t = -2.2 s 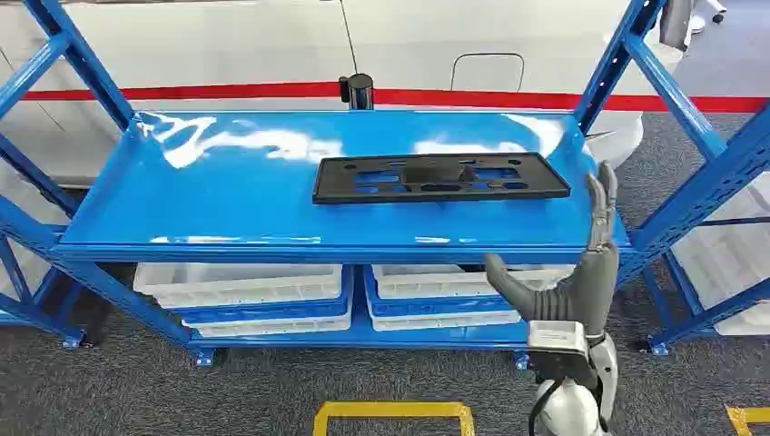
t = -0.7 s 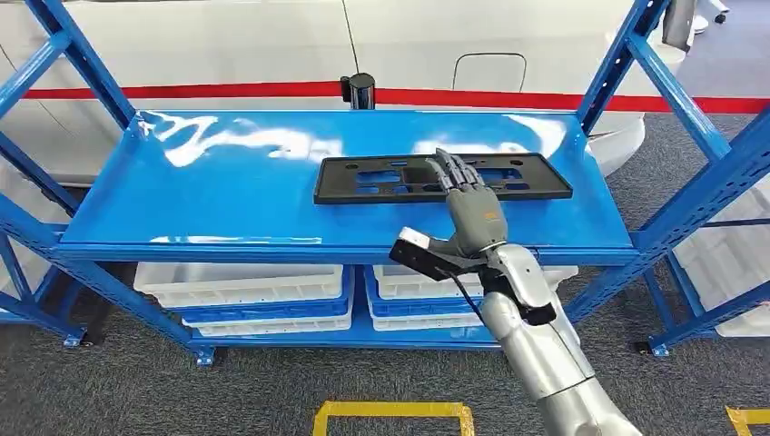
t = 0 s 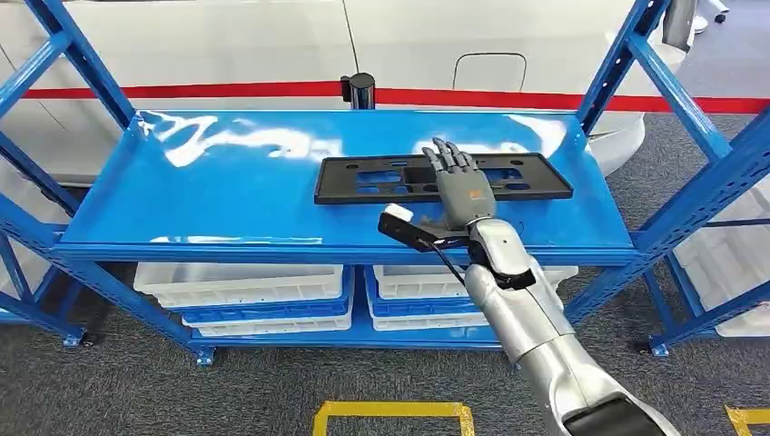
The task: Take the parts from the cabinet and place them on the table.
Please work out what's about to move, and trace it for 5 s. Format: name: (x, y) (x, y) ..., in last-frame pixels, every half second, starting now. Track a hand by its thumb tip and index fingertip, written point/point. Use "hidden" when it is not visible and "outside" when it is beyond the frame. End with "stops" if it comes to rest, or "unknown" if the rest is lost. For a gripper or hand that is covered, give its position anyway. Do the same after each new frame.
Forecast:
black plastic license plate bracket: (442, 178) (442, 178) (442, 178) (442, 181) (443, 184) (450, 192) (455, 202) (428, 168) (436, 133) (442, 129) (447, 134)
right robot hand: (420, 222)/(425, 148) (419, 222)/(413, 157) (413, 220)/(398, 163) (416, 219)/(400, 171) (419, 218)/(402, 180) (425, 217)/(405, 187) (427, 217)/(407, 188) (424, 207)/(398, 155) (450, 200)/(427, 131) (467, 202)/(444, 131) (473, 206)/(452, 137)

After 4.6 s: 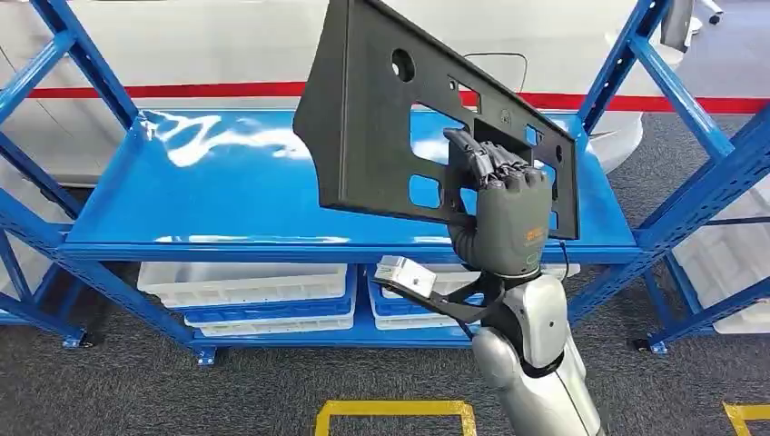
black plastic license plate bracket: (443, 130) (448, 135) (445, 136) (443, 137) (438, 135) (418, 135) (399, 135) (393, 139) (385, 144) (407, 155) (433, 163)
right robot hand: (469, 202)/(446, 133) (474, 207)/(454, 139) (472, 209)/(450, 141) (470, 210)/(446, 143) (466, 208)/(442, 141) (452, 208)/(425, 140) (437, 208)/(408, 140) (428, 211)/(399, 145) (419, 214)/(389, 149) (440, 223)/(410, 158) (465, 231)/(436, 166)

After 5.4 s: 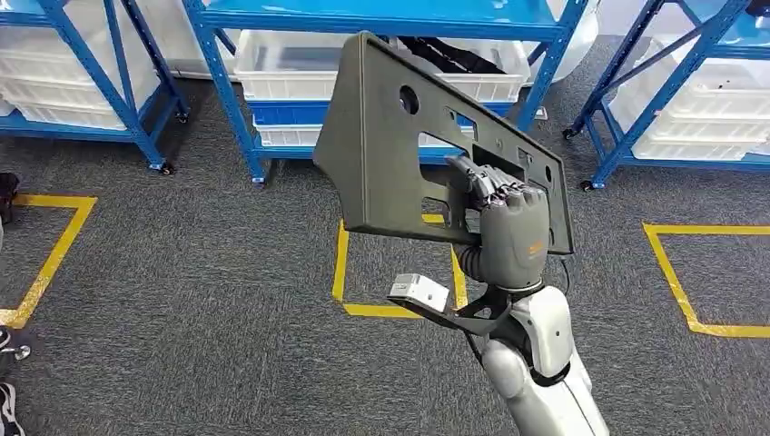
black plastic license plate bracket: (443, 154) (448, 151) (445, 147) (446, 146) (441, 148) (436, 151) (435, 153) (432, 152) (433, 158) (441, 172) (462, 187)
right robot hand: (475, 223)/(449, 159) (476, 220)/(450, 155) (475, 218)/(448, 153) (476, 218)/(451, 153) (473, 220)/(446, 156) (469, 221)/(441, 160) (465, 222)/(439, 162) (461, 222)/(437, 163) (461, 226)/(437, 167) (467, 237)/(442, 179) (481, 248)/(459, 188)

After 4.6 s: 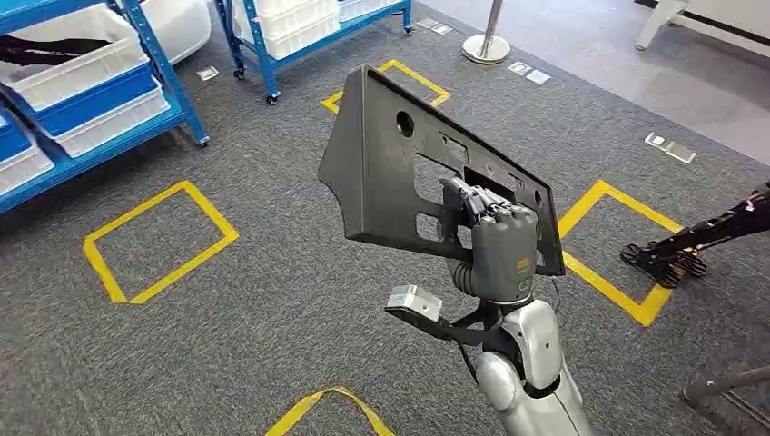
black plastic license plate bracket: (443, 175) (467, 190) (491, 219) (491, 222) (540, 214) (589, 206) (686, 223) (729, 259) (729, 273) (705, 273) (676, 269)
right robot hand: (468, 240)/(443, 182) (484, 251)/(463, 189) (510, 283)/(487, 218) (510, 285)/(486, 222) (539, 271)/(518, 206) (568, 257)/(551, 191) (668, 278)/(658, 211) (733, 320)/(738, 254) (723, 329)/(723, 265) (675, 316)/(675, 264) (634, 296)/(638, 252)

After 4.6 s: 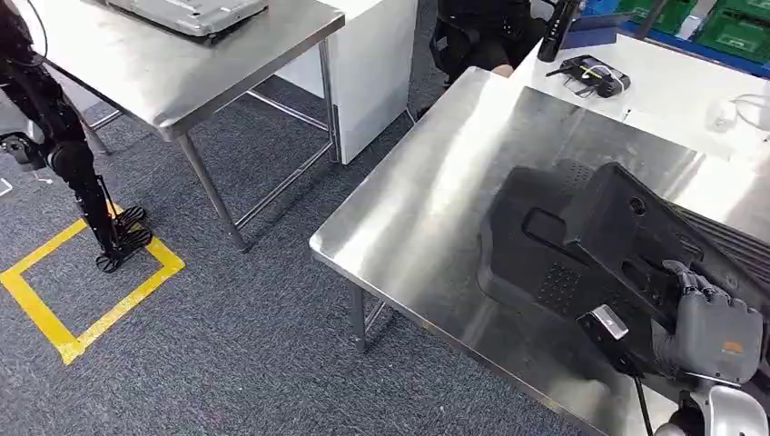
black plastic license plate bracket: (700, 273) (670, 268) (639, 262) (616, 258) (621, 258) (614, 258) (608, 258) (606, 260) (612, 270) (640, 289) (676, 313)
right robot hand: (665, 313)/(665, 264) (627, 292)/(631, 250) (588, 270)/(597, 235) (553, 253)/(570, 223) (534, 255)/(576, 218) (514, 246)/(562, 198) (487, 247)/(536, 185) (455, 267)/(500, 194) (443, 277)/(471, 208) (446, 283)/(454, 220) (444, 285)/(445, 225)

